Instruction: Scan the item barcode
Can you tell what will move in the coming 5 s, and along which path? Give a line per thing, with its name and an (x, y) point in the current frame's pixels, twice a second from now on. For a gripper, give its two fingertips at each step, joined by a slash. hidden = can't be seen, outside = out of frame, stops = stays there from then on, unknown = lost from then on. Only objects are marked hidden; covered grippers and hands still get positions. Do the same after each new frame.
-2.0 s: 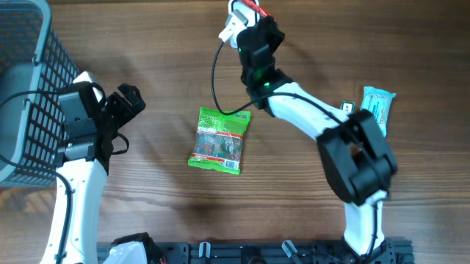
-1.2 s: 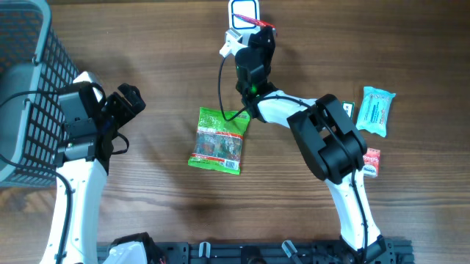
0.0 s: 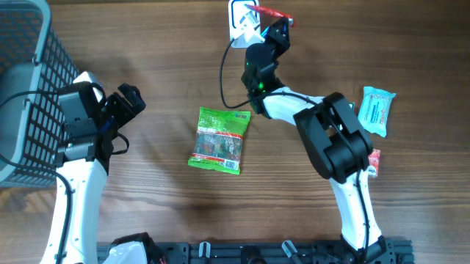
red stick sachet: (269, 12) (278, 52) (280, 60) (280, 60) (281, 67) (289, 100) (313, 112) (331, 126) (316, 139) stops
robot's right gripper: (285, 18)/(285, 18) (299, 68)/(300, 67) (282, 87)/(305, 69) (281, 65)/(293, 48) (280, 73)/(291, 59) (289, 94)/(289, 94) (313, 133)/(313, 133) (345, 123)/(348, 123) (298, 113)/(323, 117) (202, 146)/(225, 135) (233, 115)/(255, 106)

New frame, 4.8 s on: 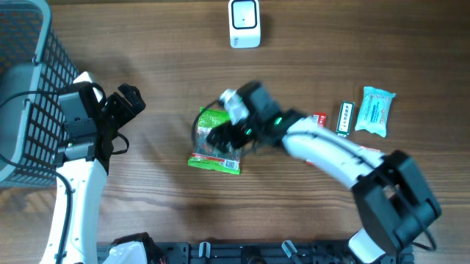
green snack bag: (220, 140) (220, 140) (221, 139) (225, 137) (227, 136) (229, 135) (230, 136) (230, 137) (230, 135) (225, 135) (250, 134)
robot's left gripper: (107, 112)/(136, 91) (131, 118)/(154, 99) (207, 157)/(207, 157) (212, 153)/(214, 152) (188, 124)/(190, 123) (199, 138)/(199, 138) (200, 140)/(200, 140) (200, 140)/(200, 140) (201, 138)/(201, 138) (199, 138)/(199, 138) (159, 115)/(159, 115)
robot's right gripper: (210, 138)/(232, 127) (232, 120)/(254, 107) (223, 111)/(243, 97) (230, 121)/(238, 117) (237, 140)/(249, 137) (247, 125)/(263, 124) (236, 138)/(252, 139) (231, 141)/(238, 143) (227, 140)/(237, 143) (220, 140)/(223, 140) (247, 139)/(248, 139)

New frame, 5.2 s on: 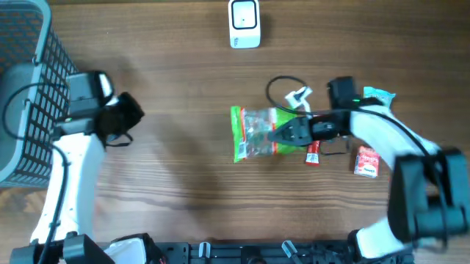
green snack bag: (266, 133) (273, 128) (272, 128) (258, 110) (226, 59) (238, 23) (243, 5) (240, 7) (237, 9) (248, 52) (277, 103)
robot's left gripper: (139, 111)/(139, 111) (118, 119)/(142, 98) (114, 126)/(140, 105) stops
robot's right gripper: (269, 138)/(269, 137) (279, 136)/(279, 136) (278, 137)/(279, 136) (270, 114)/(271, 112) (240, 62)/(240, 61) (259, 7)/(259, 6) (244, 5)/(244, 4) (241, 16)/(241, 14) (242, 10)/(242, 9) (258, 22)/(259, 20) (280, 132)/(281, 131)

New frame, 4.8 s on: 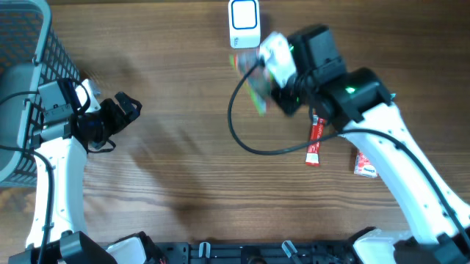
red stick sachet: (316, 139) (316, 139) (340, 134) stops
green snack bag: (255, 79) (303, 131) (318, 118) (286, 139) stops
robot's right gripper: (275, 92)/(276, 91) (316, 128)/(318, 127) (319, 124)/(320, 123) (280, 146)/(303, 121) (277, 118)/(308, 101) (277, 118)/(308, 102) (285, 100)/(323, 82) (378, 123)/(441, 115) (375, 131)/(434, 127) (351, 129)/(396, 124) (331, 136)/(368, 133)

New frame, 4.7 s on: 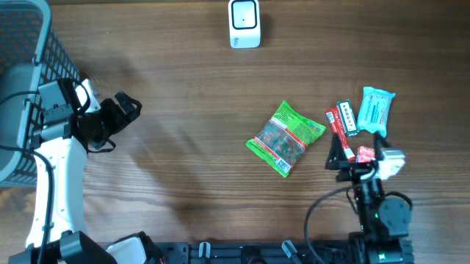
robot's left gripper: (114, 127)/(139, 106) (114, 127)/(139, 106) (114, 127)/(139, 106) (114, 127)/(139, 106) (114, 127)/(139, 106) (84, 117)/(121, 103) (104, 166)/(149, 168) (82, 134)/(136, 148) (110, 131)/(149, 130) (119, 142)/(155, 137) (117, 140)/(157, 139)

